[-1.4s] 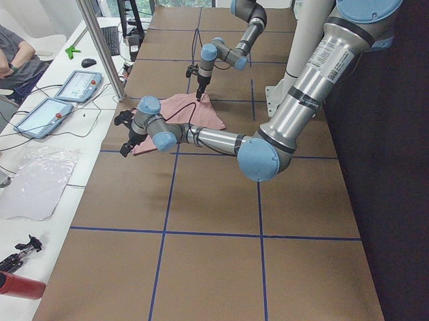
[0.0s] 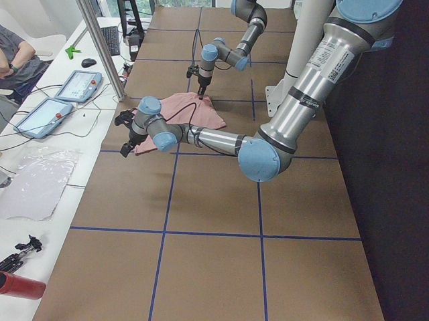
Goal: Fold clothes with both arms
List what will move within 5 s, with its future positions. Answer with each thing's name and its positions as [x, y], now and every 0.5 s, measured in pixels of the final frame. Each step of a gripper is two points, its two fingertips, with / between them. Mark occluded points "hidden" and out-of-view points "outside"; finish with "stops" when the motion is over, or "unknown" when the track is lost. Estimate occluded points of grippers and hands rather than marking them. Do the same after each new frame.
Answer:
pink cloth: [180, 120] [187, 115] [195, 109] [203, 104] [205, 104] stops
robot's left gripper: [125, 156]/[137, 145] [126, 154]/[138, 143] [131, 150]/[142, 138] [136, 145]/[146, 132] [165, 128]/[172, 115] [214, 119]/[214, 105] [242, 118]/[238, 110] [251, 120]/[248, 114] stops
robot's right gripper: [200, 100]/[201, 98] [200, 98]/[200, 98] [206, 87]/[207, 87] [222, 83]/[222, 82] [232, 85]/[233, 85] stops

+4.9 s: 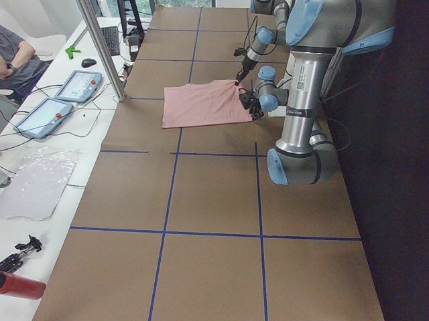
robot's left gripper: [253, 120]/[250, 114] [252, 121]/[249, 115] [251, 121]/[248, 116] [250, 120]/[249, 117] [249, 117]/[249, 117] [248, 100]/[248, 100] [249, 85]/[249, 85] [236, 92]/[236, 92] [214, 98]/[214, 98] [181, 113]/[181, 111] [176, 116]/[181, 105]
robot's right gripper: [235, 86]/[236, 86] [236, 86]/[236, 86] [235, 86]/[236, 86] [236, 86]/[236, 86] [236, 85]/[236, 85] [239, 77]/[239, 77] [246, 65]/[246, 65] [239, 68]/[239, 68] [215, 73]/[216, 73] [185, 85]/[189, 81] [177, 78]/[183, 71]

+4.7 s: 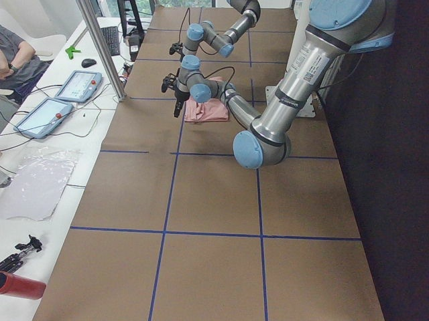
robot's left gripper: [176, 117]/[178, 109] [179, 115]/[185, 104] [173, 124]/[185, 114] [159, 168]/[176, 155] [170, 220]/[183, 200] [190, 231]/[199, 208] [189, 231]/[199, 208] [185, 233]/[196, 210] [187, 235]/[197, 212] [190, 237]/[200, 214] [190, 237]/[200, 214]
robot's right gripper: [179, 82]/[184, 76] [178, 70]/[183, 62] [183, 35]/[183, 27] [197, 9]/[195, 1] [215, 7]/[214, 1] stops

